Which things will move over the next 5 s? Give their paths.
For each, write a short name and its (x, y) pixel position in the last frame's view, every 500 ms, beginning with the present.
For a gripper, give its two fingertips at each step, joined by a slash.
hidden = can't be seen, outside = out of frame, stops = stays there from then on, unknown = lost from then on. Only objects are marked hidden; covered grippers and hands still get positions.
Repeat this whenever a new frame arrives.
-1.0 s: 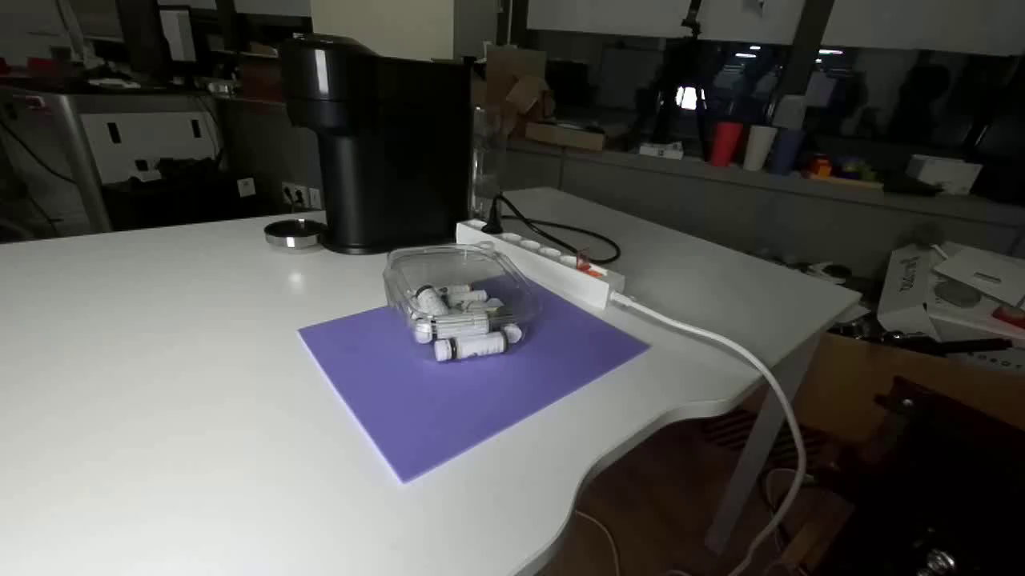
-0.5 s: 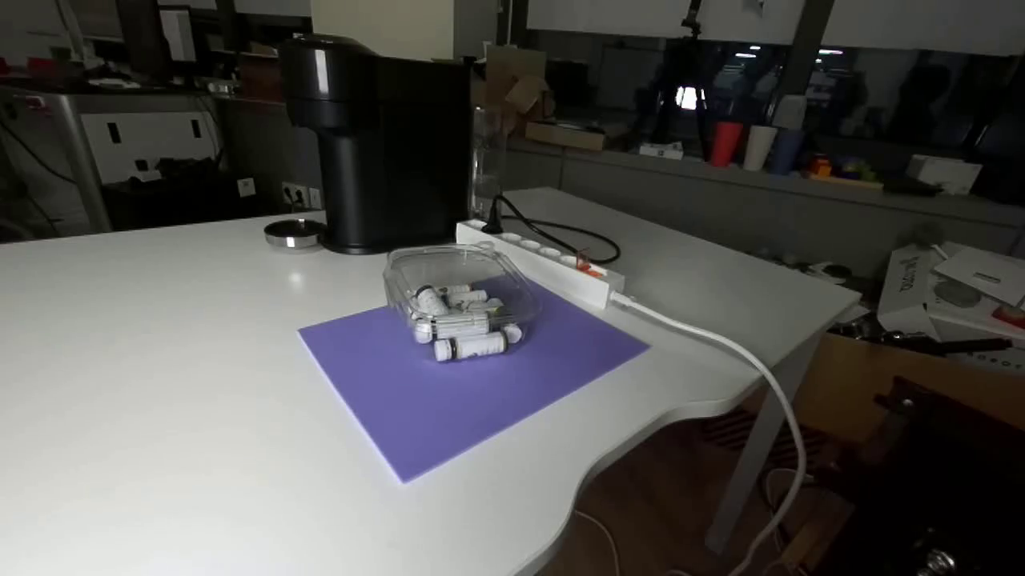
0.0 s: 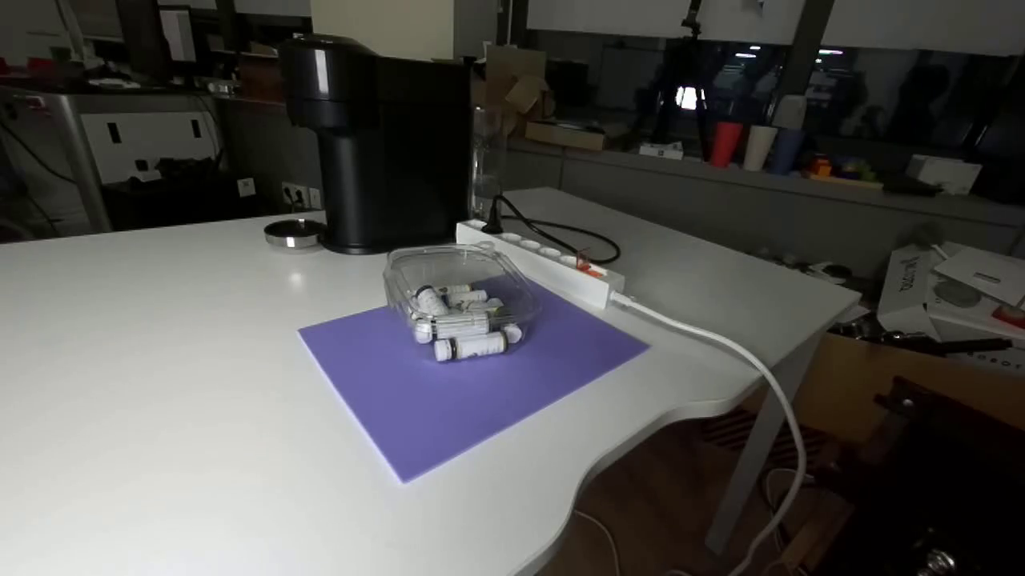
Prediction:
gripper: outside outside (617, 83)/(573, 74) (589, 113)/(547, 101) (580, 132)/(537, 125) (546, 179)/(510, 185) (521, 210)/(488, 218) (507, 231)/(474, 235) (506, 244)/(472, 246) (495, 248)/(462, 248) (487, 244)/(452, 233)

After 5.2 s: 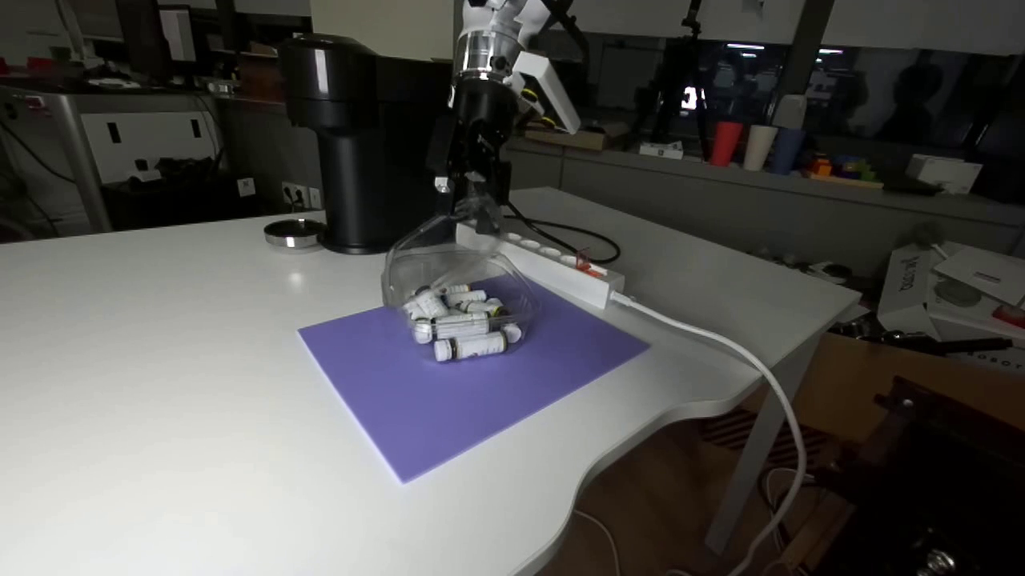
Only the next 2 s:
clear plastic container lid: (444, 261) (413, 258) (383, 256) (347, 289) (312, 323)
gripper: (483, 234)/(447, 218) (457, 211)/(421, 183) (412, 229)/(368, 198) (340, 221)/(296, 205) (312, 184)/(275, 186)

